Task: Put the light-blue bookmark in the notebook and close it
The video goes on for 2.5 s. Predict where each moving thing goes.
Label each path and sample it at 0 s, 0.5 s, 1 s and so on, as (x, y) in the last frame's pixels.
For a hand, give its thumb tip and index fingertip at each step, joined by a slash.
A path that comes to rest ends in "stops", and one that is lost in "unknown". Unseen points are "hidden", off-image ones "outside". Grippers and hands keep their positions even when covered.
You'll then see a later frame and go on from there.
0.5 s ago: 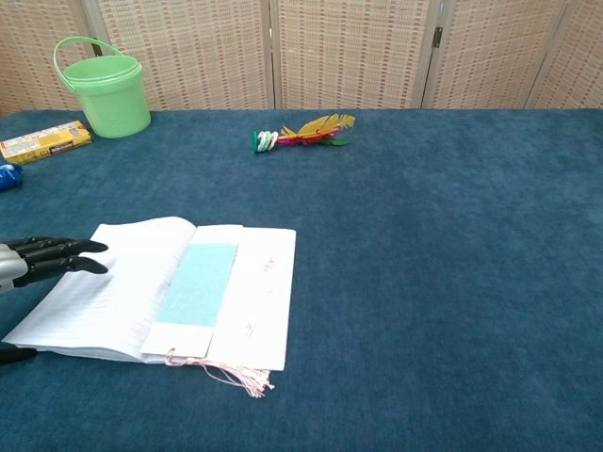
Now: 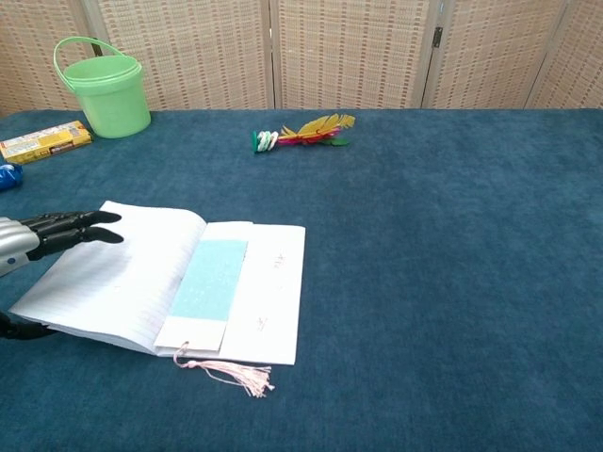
white and yellow notebook: (171, 285) (193, 264) (238, 256) (241, 271) stops
light-blue bookmark with pink tassel: (208, 302) (222, 297) (232, 296) (219, 301) stops
five-fingered robot hand: (55, 330)/(122, 239) (110, 289)/(174, 185) (204, 283)/(260, 190) (264, 285)/(314, 203) (268, 262)/(311, 178) (118, 198)/(150, 112)

